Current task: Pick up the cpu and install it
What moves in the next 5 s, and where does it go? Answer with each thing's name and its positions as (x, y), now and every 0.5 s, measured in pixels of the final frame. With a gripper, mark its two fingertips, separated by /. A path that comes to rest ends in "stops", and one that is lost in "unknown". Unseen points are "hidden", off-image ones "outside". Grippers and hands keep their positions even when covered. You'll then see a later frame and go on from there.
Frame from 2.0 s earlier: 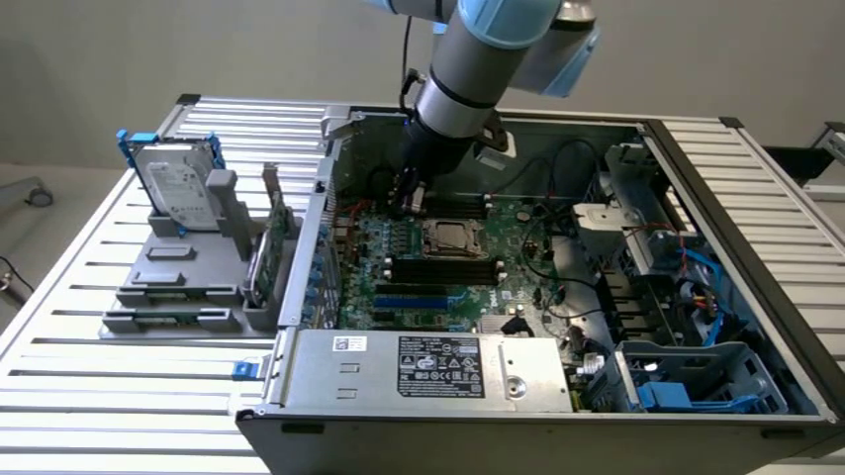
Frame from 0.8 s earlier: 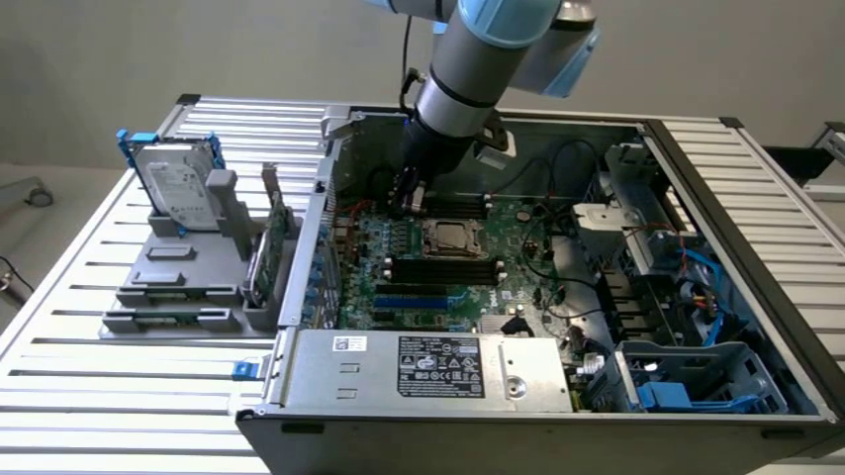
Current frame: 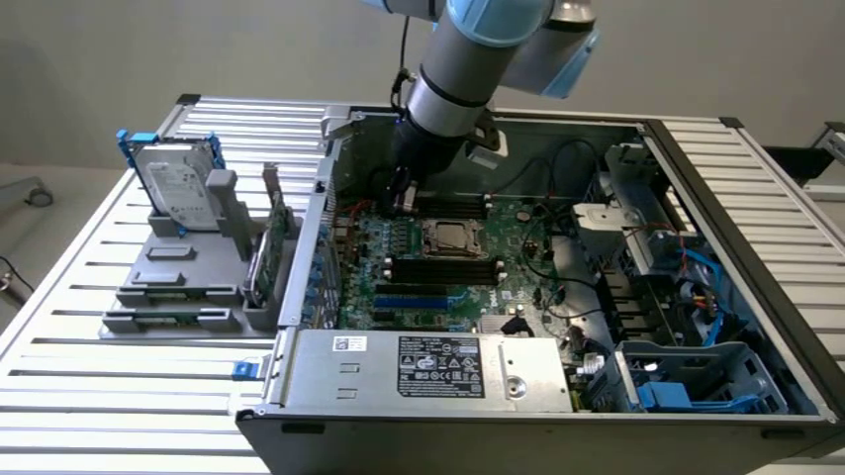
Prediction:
gripper: (388, 216)/(388, 216) (382, 214)/(382, 213) (377, 210)/(377, 210) (373, 206)/(373, 206) (372, 201)/(372, 201) (372, 200)/(372, 200) (373, 200)/(373, 200) (375, 199)/(376, 198) (378, 197)/(378, 197) stops

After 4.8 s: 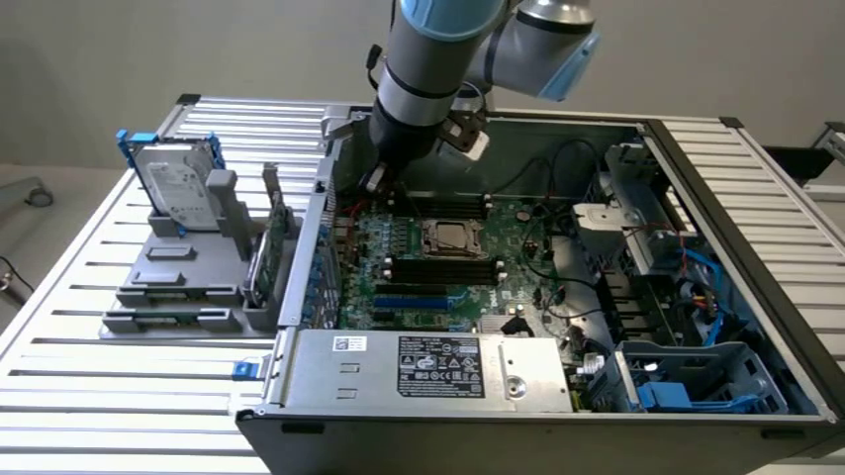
metal CPU socket lever: (411, 202) (411, 202) (411, 202) (411, 202) (411, 202) (411, 202) (411, 202) (414, 200) (419, 200) (426, 201) (434, 203)
gripper: (383, 195)/(383, 194) (386, 195)/(386, 194) (389, 195)/(389, 195) (392, 195)/(392, 195) (394, 195)/(394, 194) (393, 192)/(393, 192) (393, 190)/(393, 190) (400, 190)/(400, 190) (408, 190)/(408, 190) (414, 190)/(415, 190) (421, 190)/(421, 189)

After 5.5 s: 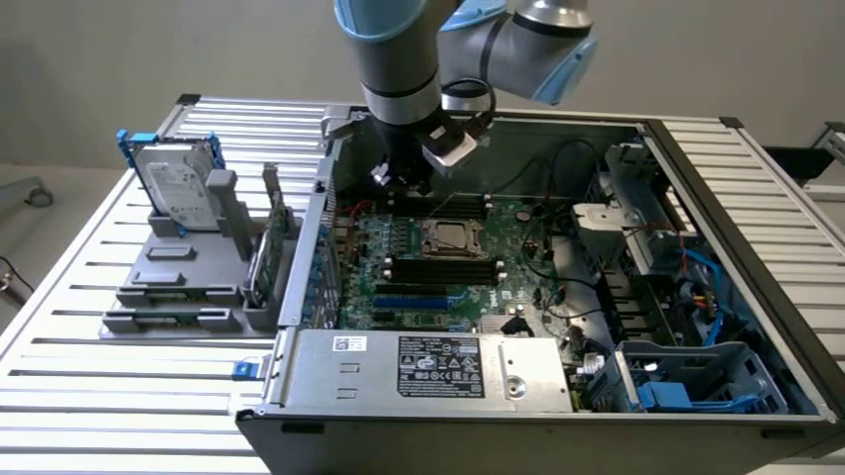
gripper: (423, 191)/(424, 190) (427, 195)/(428, 195) (431, 200)/(431, 200) (432, 204)/(432, 204) (432, 206)/(432, 206) (431, 206)/(432, 206) (430, 205)/(430, 205) (429, 205)/(430, 205) (429, 206)/(430, 206) stops

